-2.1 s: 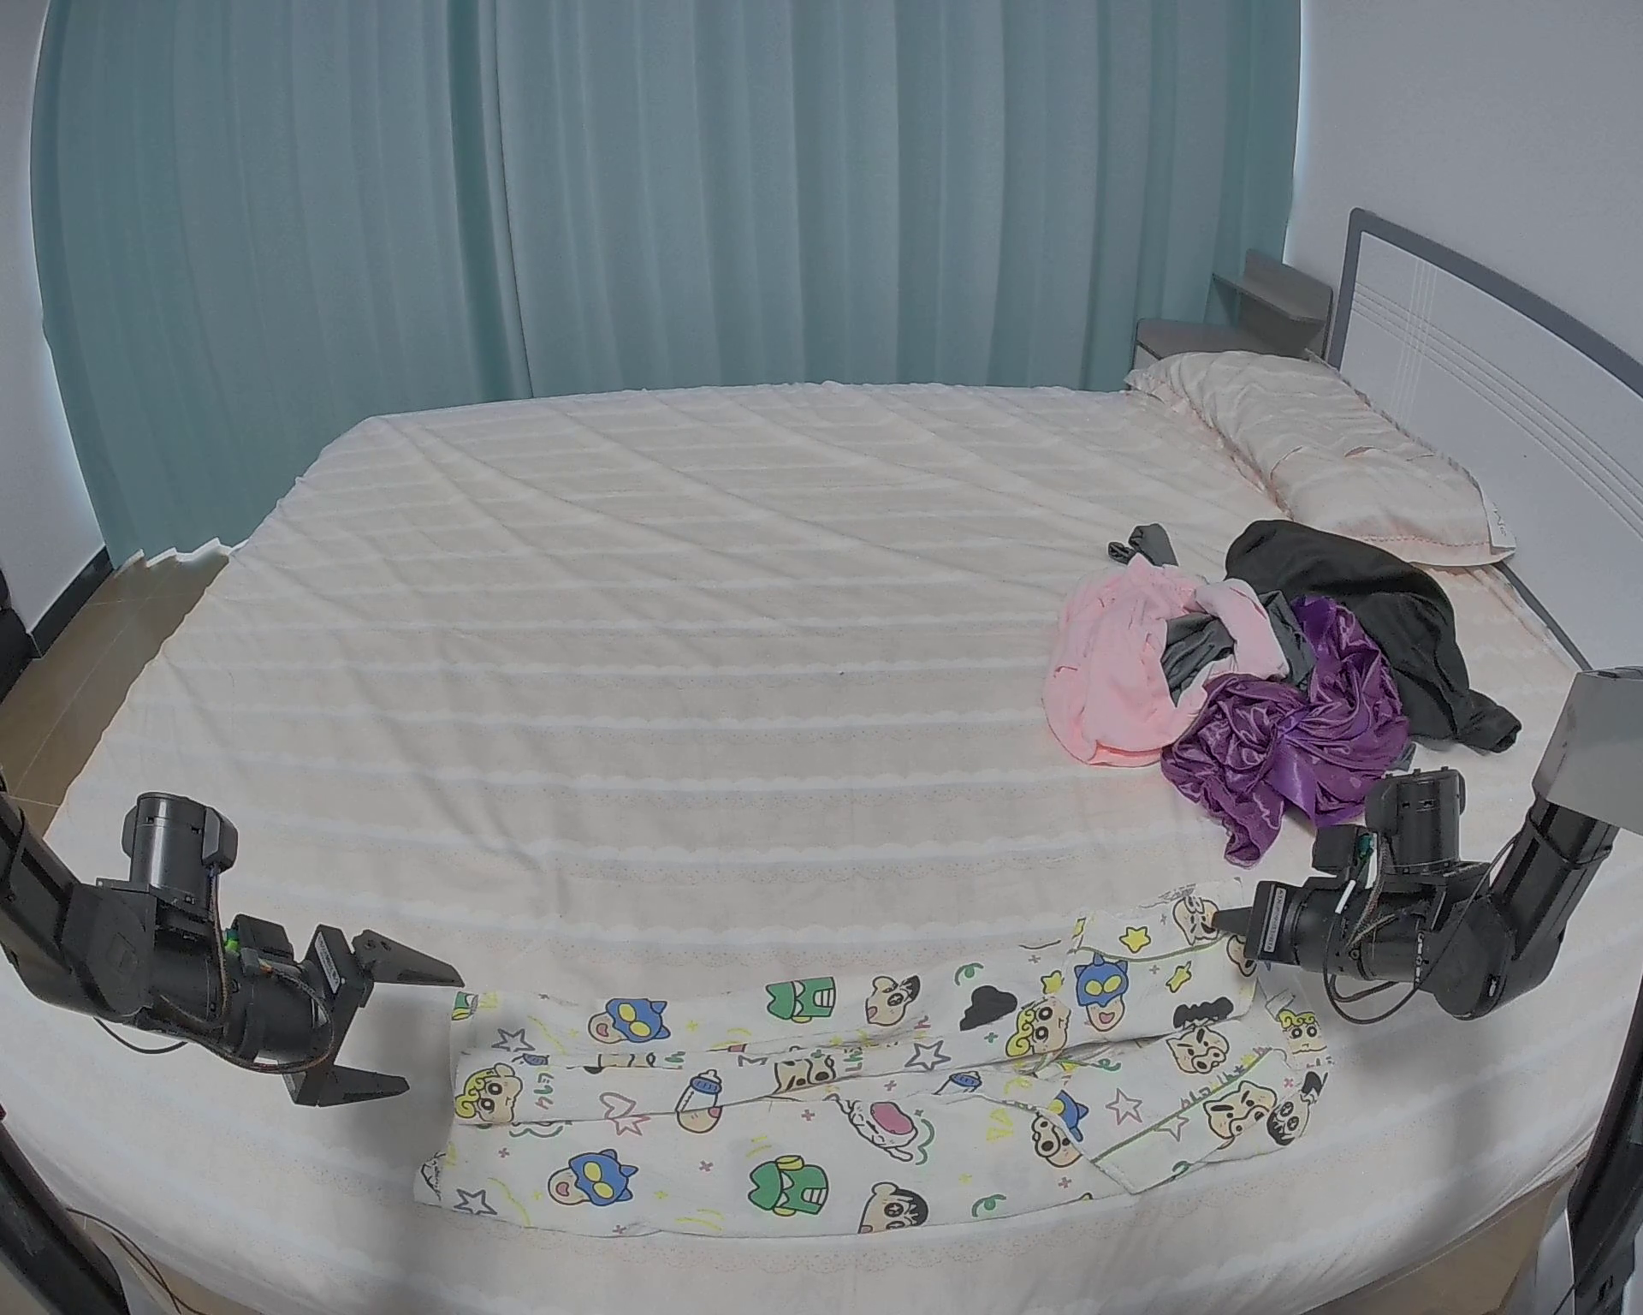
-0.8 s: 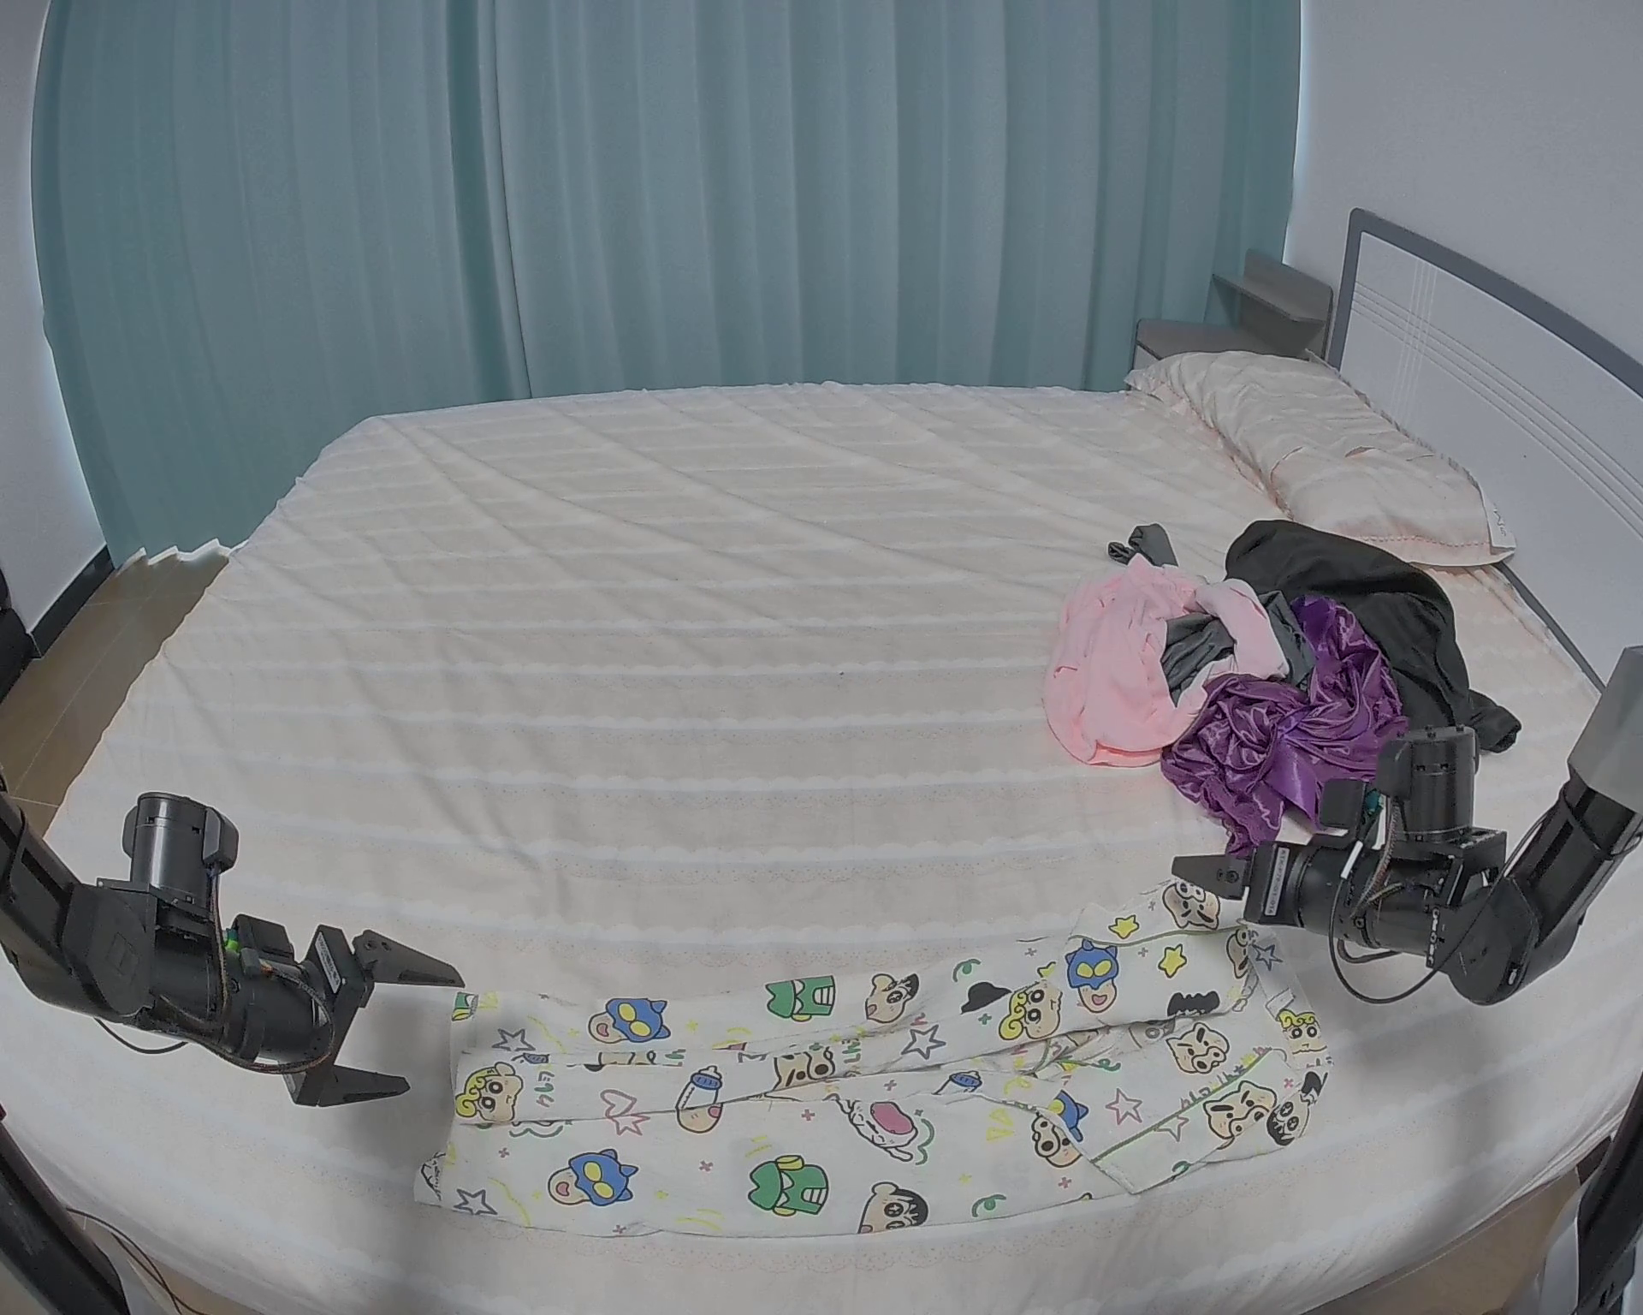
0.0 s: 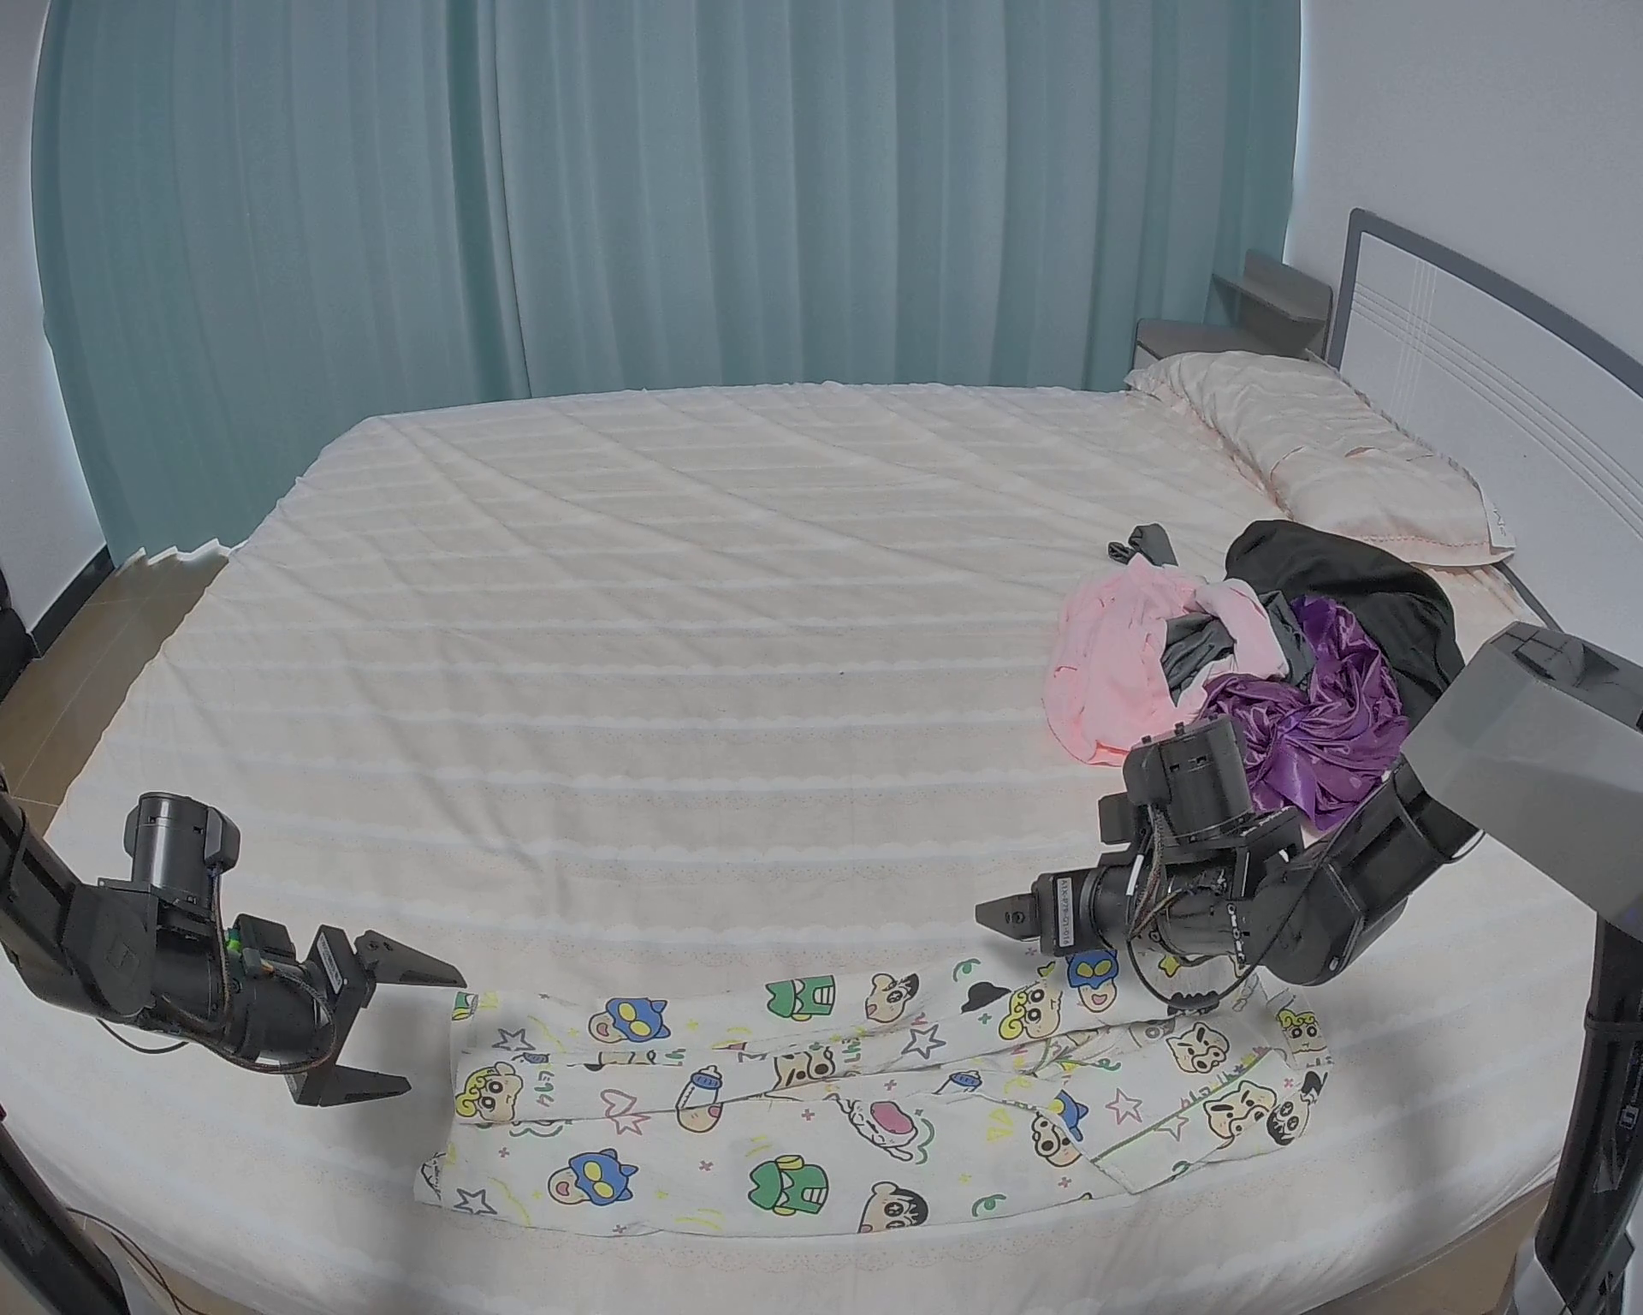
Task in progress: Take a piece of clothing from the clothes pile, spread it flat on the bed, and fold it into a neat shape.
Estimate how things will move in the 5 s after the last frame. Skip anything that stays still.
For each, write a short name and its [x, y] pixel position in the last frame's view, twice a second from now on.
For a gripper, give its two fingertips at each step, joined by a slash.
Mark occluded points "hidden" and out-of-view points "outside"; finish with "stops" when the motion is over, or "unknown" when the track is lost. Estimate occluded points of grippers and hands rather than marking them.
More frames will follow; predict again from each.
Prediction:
robot's left gripper: [407, 1082]/[460, 983] [409, 1082]/[462, 984] [409, 1083]/[462, 984] [409, 1083]/[462, 984] [408, 1083]/[462, 986] [409, 1086]/[462, 990] [409, 1086]/[462, 990] [408, 1086]/[462, 990] [408, 1086]/[462, 990] [411, 1086]/[466, 990] [430, 1054]/[511, 971]
robot's right gripper: [985, 907]/[1093, 893] [1000, 916]/[1107, 895] [1056, 910]/[1061, 909] [1039, 906]/[1044, 904] [983, 886]/[1095, 885] [1053, 904]/[1154, 947] [1111, 880]/[1198, 936] [1040, 883]/[1137, 937] [976, 930]/[1079, 977] [1064, 881]/[1161, 938] [1070, 896]/[1177, 929]

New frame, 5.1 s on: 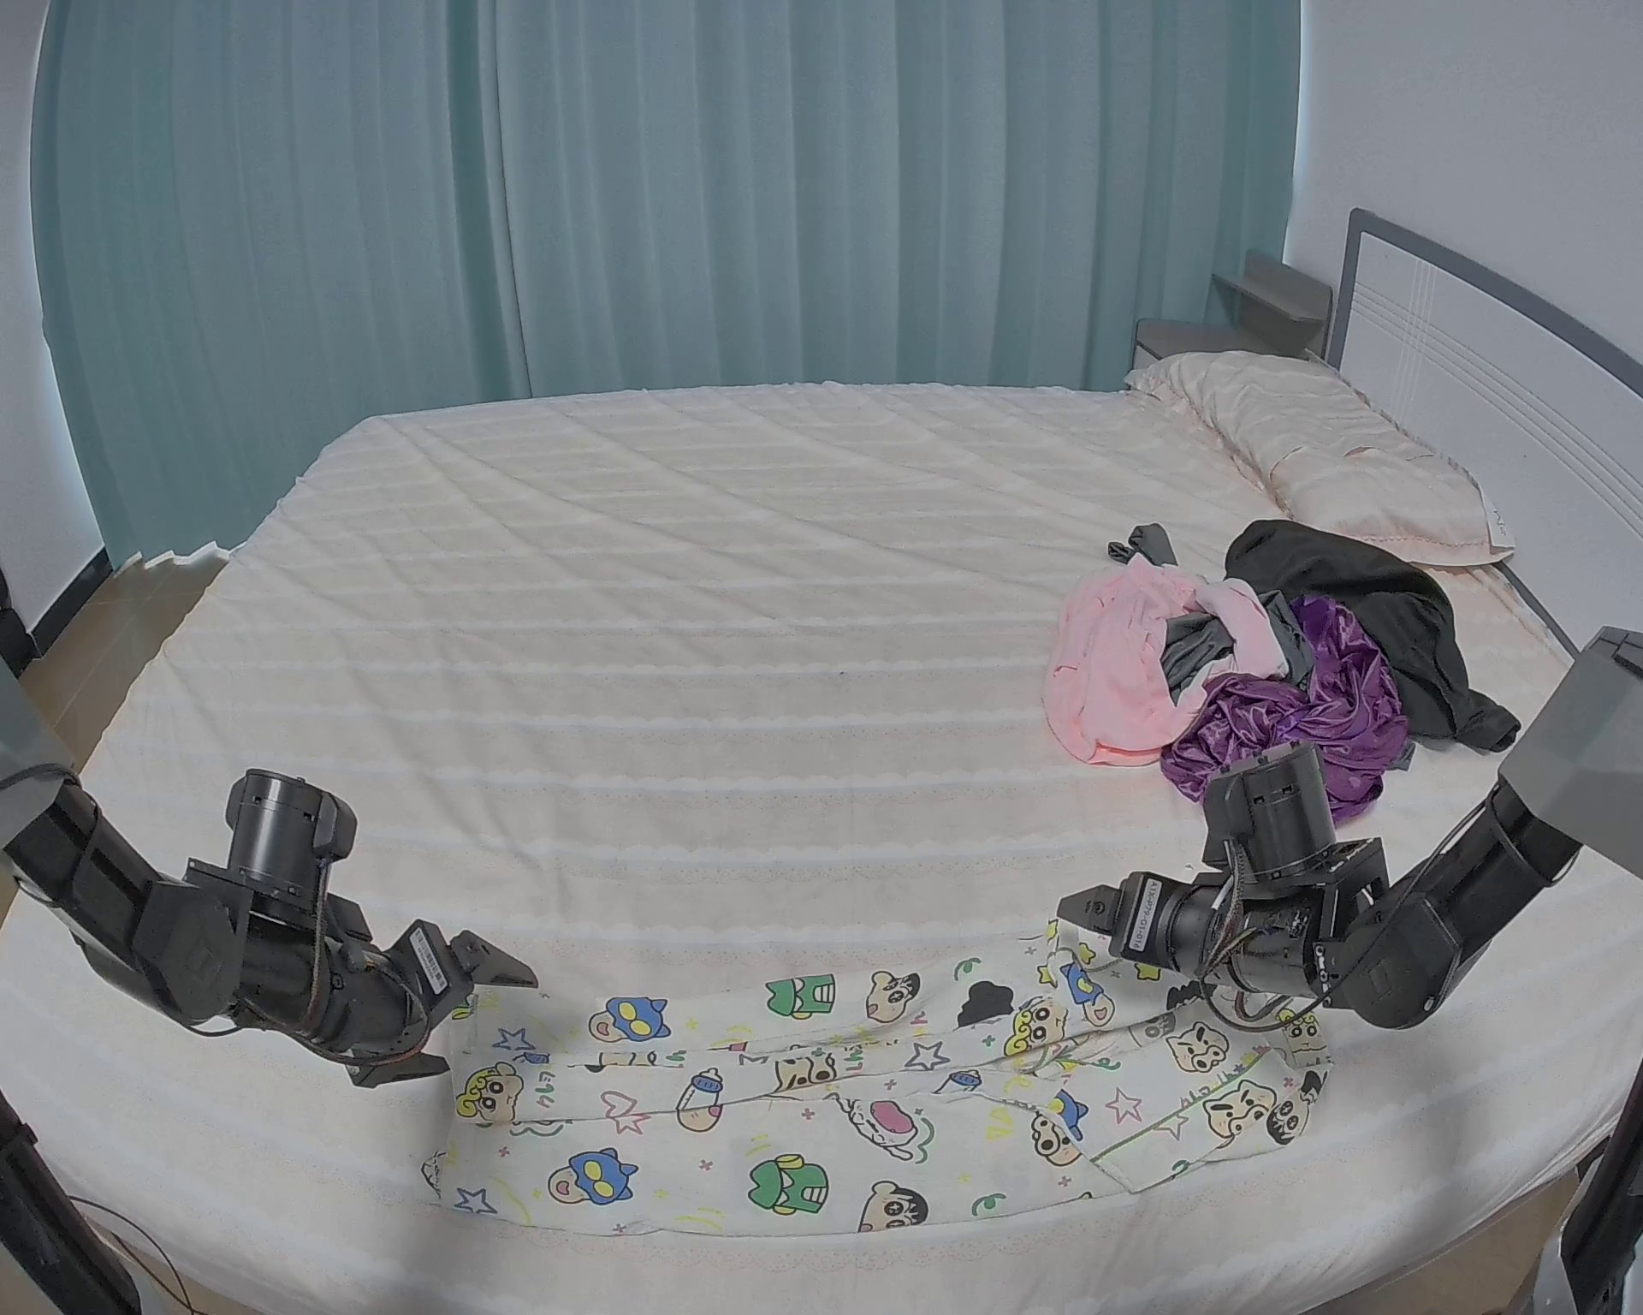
white cartoon-print shirt: [891, 1084] [891, 1084] [891, 1084] [889, 1082] [870, 1066] [847, 1048] [842, 1040] [866, 1062] [876, 1072] stops
robot's left gripper: [444, 1061]/[528, 981] [463, 1081]/[551, 1006] [493, 1072]/[520, 1050] [496, 1059]/[501, 1056] [488, 981]/[492, 977] [505, 833]/[509, 829] [520, 792]/[524, 789] [484, 905]/[487, 902] [479, 980]/[483, 978] [475, 1070]/[480, 1069] [408, 1078]/[499, 1055]
robot's right gripper: [1068, 905]/[1176, 936] [1072, 919]/[1179, 948] [1072, 924]/[1180, 952] [1076, 926]/[1188, 936] [1086, 943]/[1195, 953] [1085, 940]/[1193, 956] [1082, 943]/[1189, 961] [1086, 950]/[1192, 968] [1094, 944]/[1201, 965] [1096, 954]/[1204, 974] [1096, 959]/[1203, 978]

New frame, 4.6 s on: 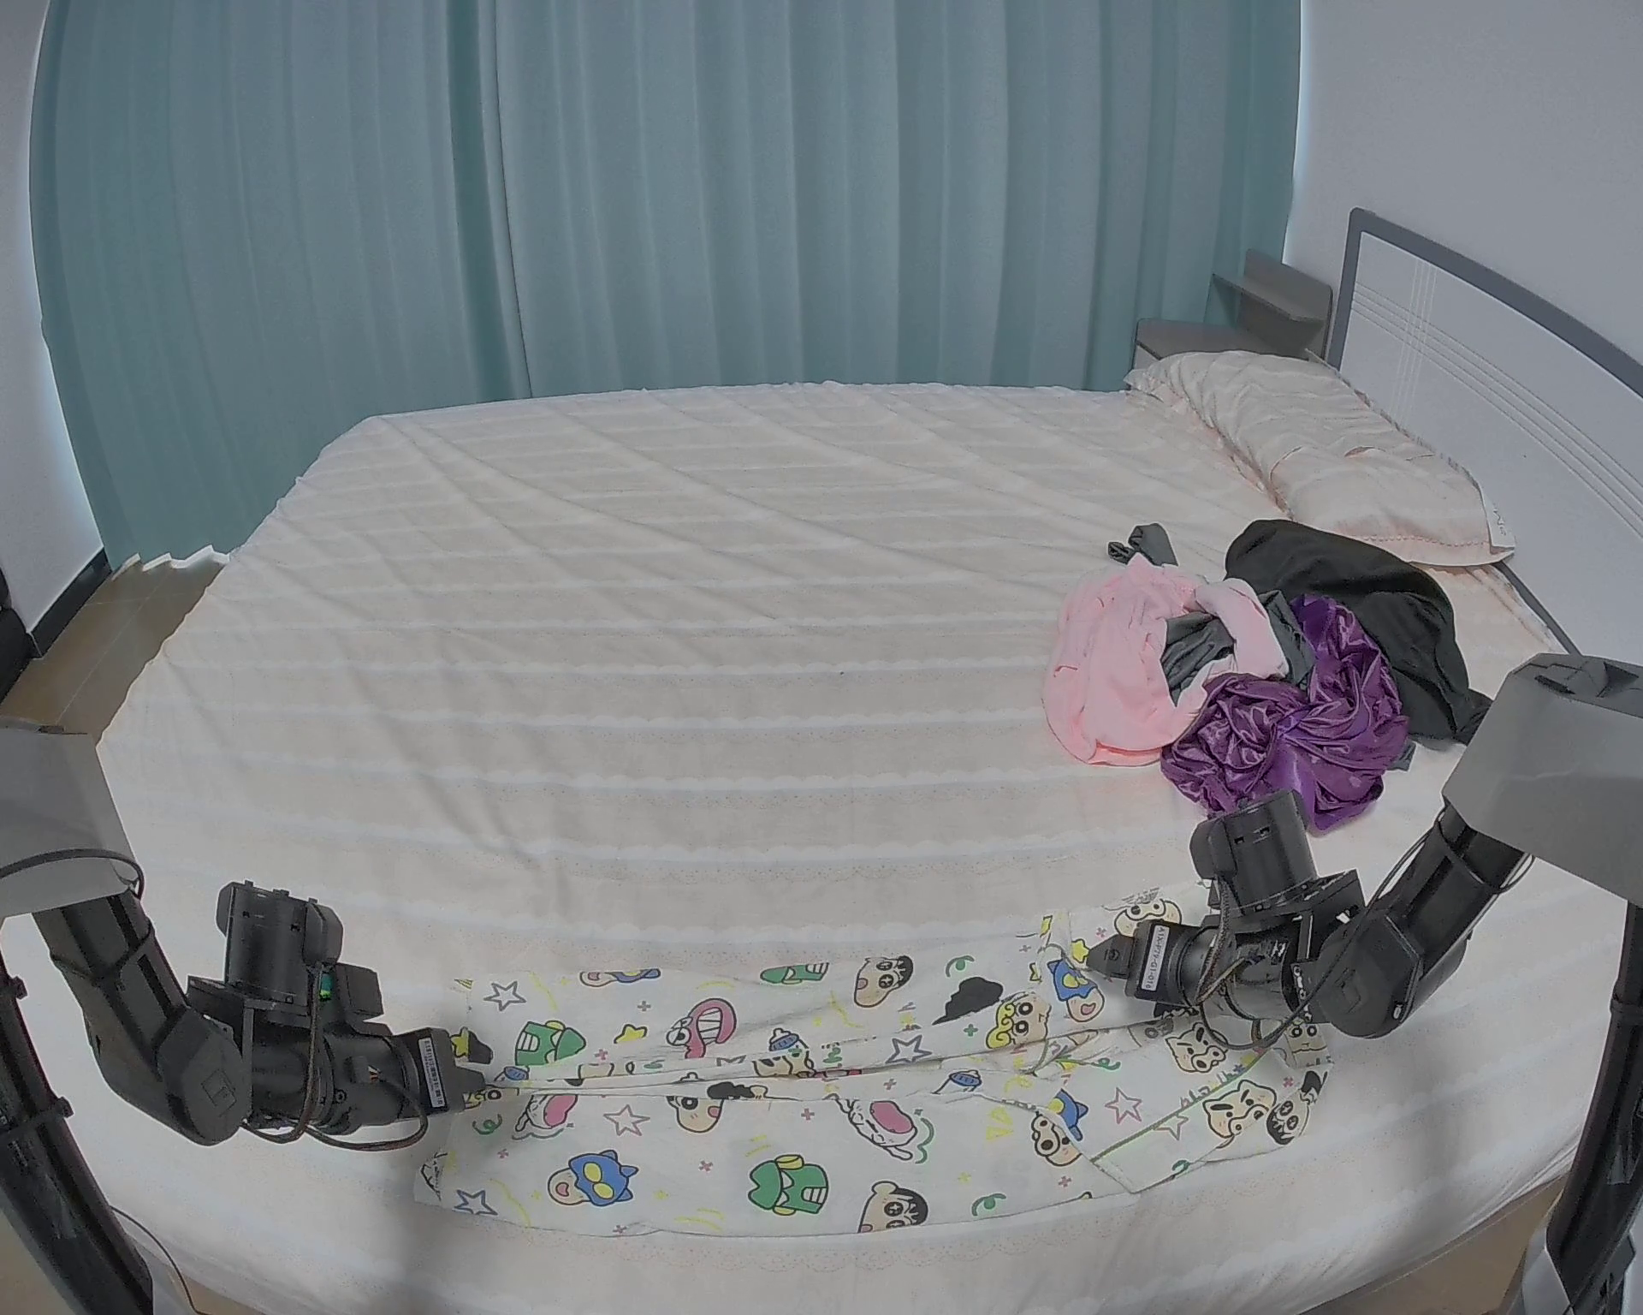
robot's left gripper: [475, 1080]/[479, 1079] [395, 1063]/[488, 1031] [401, 1016]/[485, 957] [447, 1035]/[526, 980] [481, 996]/[485, 993] [481, 931]/[485, 928] [479, 938]/[483, 934] [479, 947]/[483, 943] [446, 986]/[520, 911] [428, 1007]/[499, 920] [425, 1029]/[492, 935]
robot's right gripper: [1097, 956]/[1204, 976] [1096, 959]/[1203, 978] [1096, 958]/[1203, 978] [1095, 961]/[1202, 980] [1095, 964]/[1202, 983] [1095, 963]/[1202, 983] [1096, 963]/[1203, 982] [1135, 921]/[1238, 949] [1174, 946]/[1273, 976] [1140, 964]/[1233, 994] [1197, 971]/[1201, 973]

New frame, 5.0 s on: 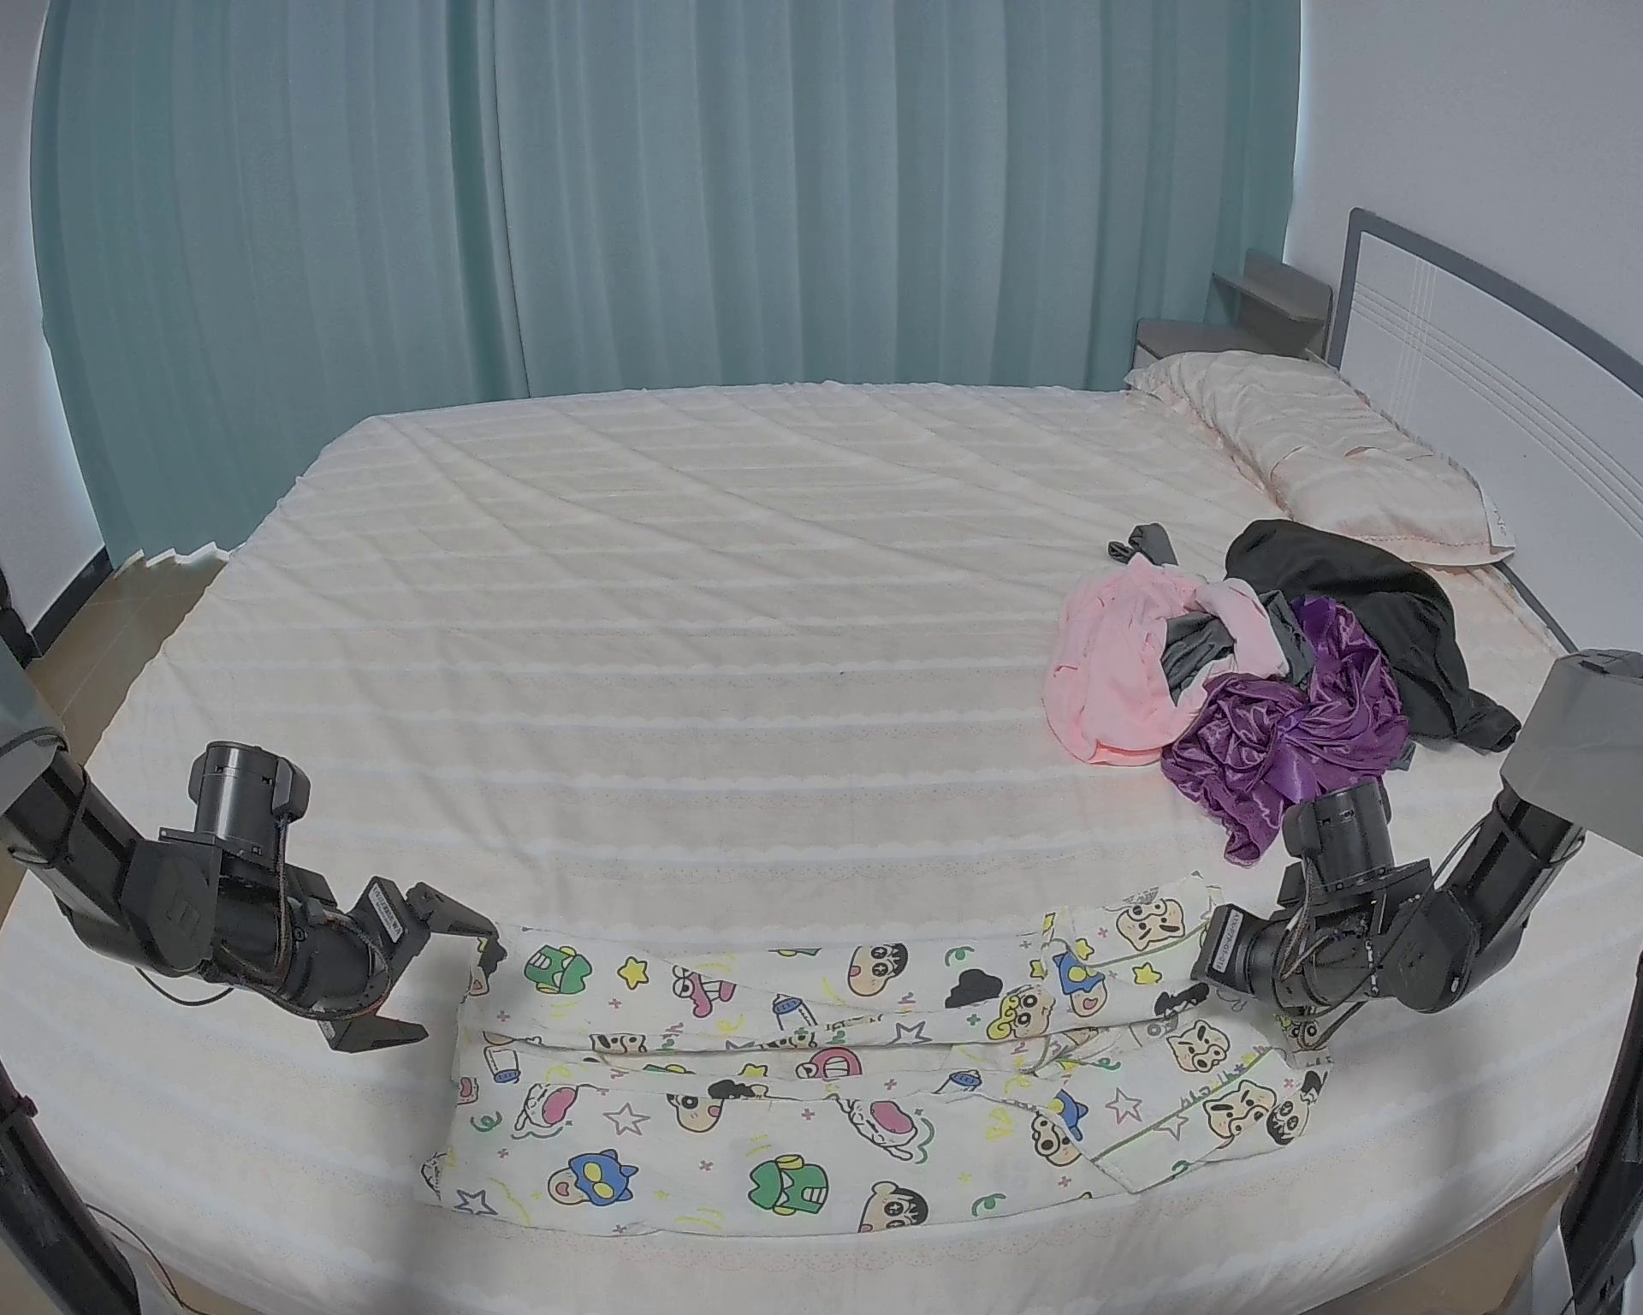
robot's left gripper: [425, 1029]/[492, 935] [439, 1056]/[510, 966] [467, 1035]/[545, 953] [479, 1023]/[556, 960] [509, 1024]/[513, 1021] [481, 1029]/[485, 1027] [471, 1044]/[475, 1041] [458, 1047]/[462, 1044] [438, 1040]/[441, 1036] stops
robot's right gripper: [1197, 971]/[1201, 973] [1227, 1000]/[1231, 1001] [1224, 1006]/[1228, 1008] [1220, 1008]/[1224, 1009] [1221, 1009]/[1225, 1010] [1224, 1023]/[1229, 1024] [1226, 1039]/[1230, 1039] [1202, 1033]/[1265, 1042] [1206, 959]/[1306, 981] [1182, 938]/[1278, 972] [1201, 946]/[1222, 951]

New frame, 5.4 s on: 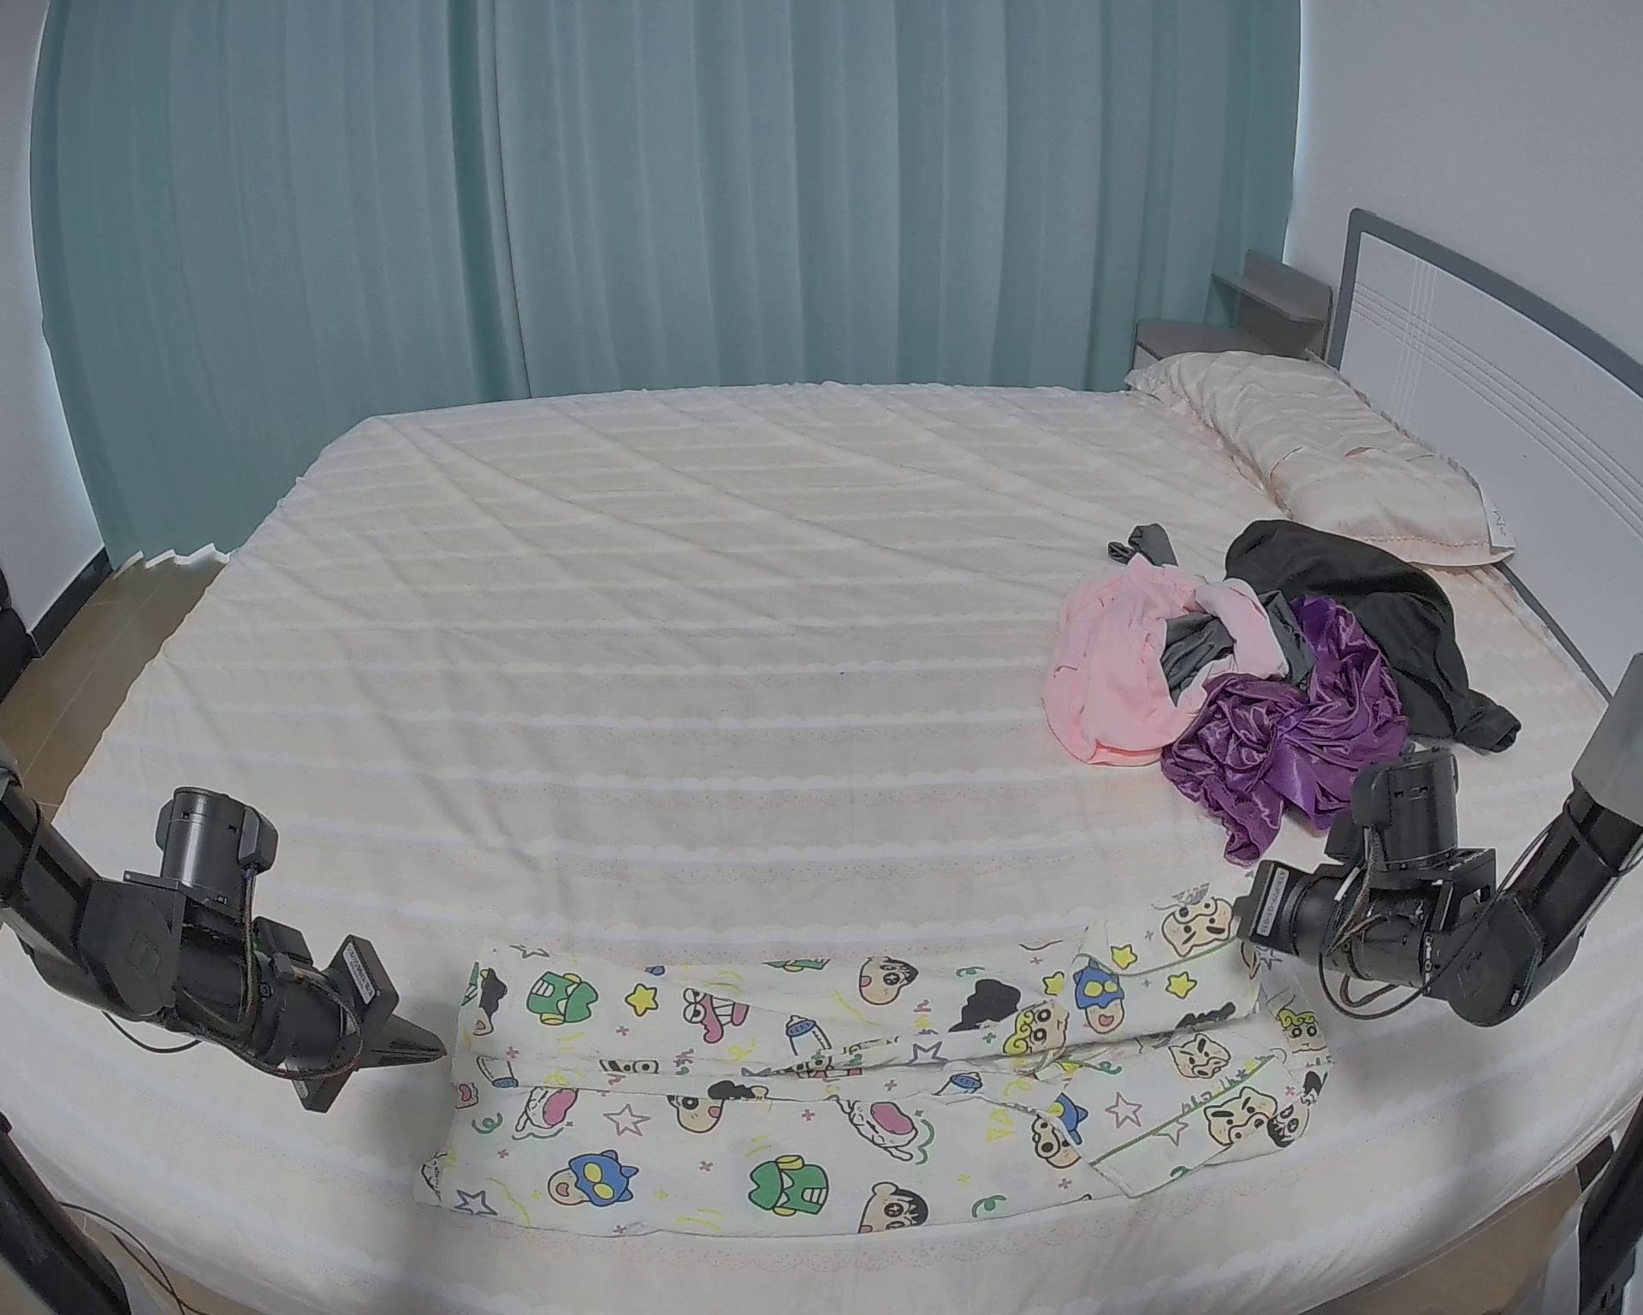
robot's left gripper: [438, 1051]/[441, 1047] [440, 1059]/[443, 1055] [441, 1063]/[444, 1059] [442, 1065]/[445, 1061] [449, 1072]/[452, 1069] [454, 1076]/[458, 1072] [456, 1078]/[459, 1075] [456, 1079]/[460, 1075] [456, 1079]/[460, 1076] [455, 1075]/[458, 1072] [445, 1001]/[454, 991]
robot's right gripper: [1237, 907]/[1242, 909] [1236, 918]/[1240, 920] [1258, 905]/[1262, 907] [1207, 885]/[1296, 918] [1073, 869]/[1179, 890] [995, 918]/[1109, 919] [1022, 916]/[1093, 913] [1056, 914]/[1061, 914] [1000, 899]/[1118, 905] [1093, 895]/[1194, 933] [1172, 915]/[1265, 965]

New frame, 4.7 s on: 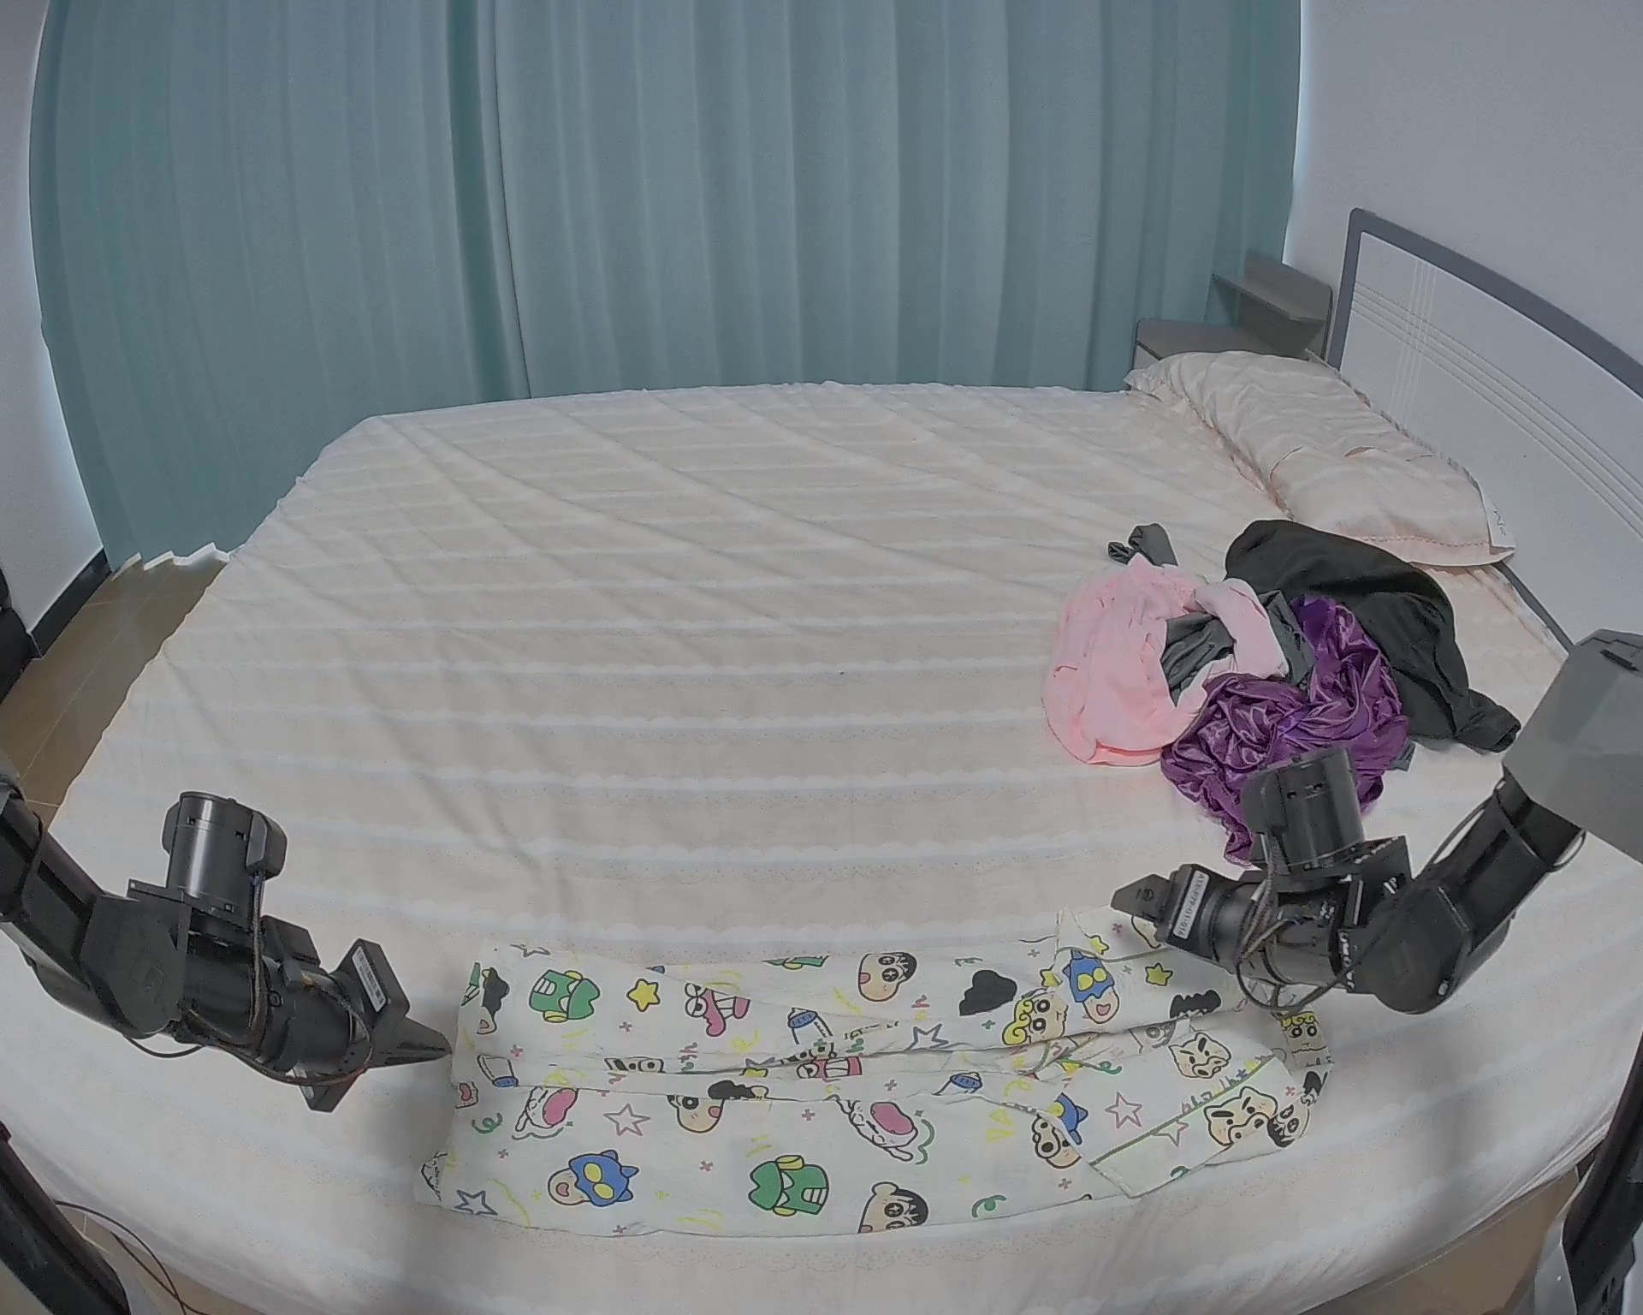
white cartoon-print shirt: [880, 1074] [880, 1074] [880, 1074] [880, 1074] [868, 1074] [855, 1074] [780, 1069] [685, 1061] [631, 1049] [695, 1053] [775, 1068]
robot's left gripper: [445, 1052]/[448, 1048] [444, 1010]/[516, 955] [437, 1054]/[549, 1041] [463, 1078]/[574, 1069] [511, 1086]/[541, 1084] [483, 1062]/[490, 1061] [399, 1023]/[406, 1021] [248, 968]/[254, 966] [282, 923]/[288, 921] [547, 925]/[557, 922] [822, 985]/[834, 982]
robot's right gripper: [1122, 897]/[1222, 940] [1191, 925]/[1282, 975] [1196, 939]/[1288, 988] [1189, 952]/[1282, 998] [1186, 958]/[1279, 1003] [1189, 957]/[1282, 1002] [1193, 951]/[1286, 998] [1200, 944]/[1291, 993] [1206, 939]/[1297, 987] stops

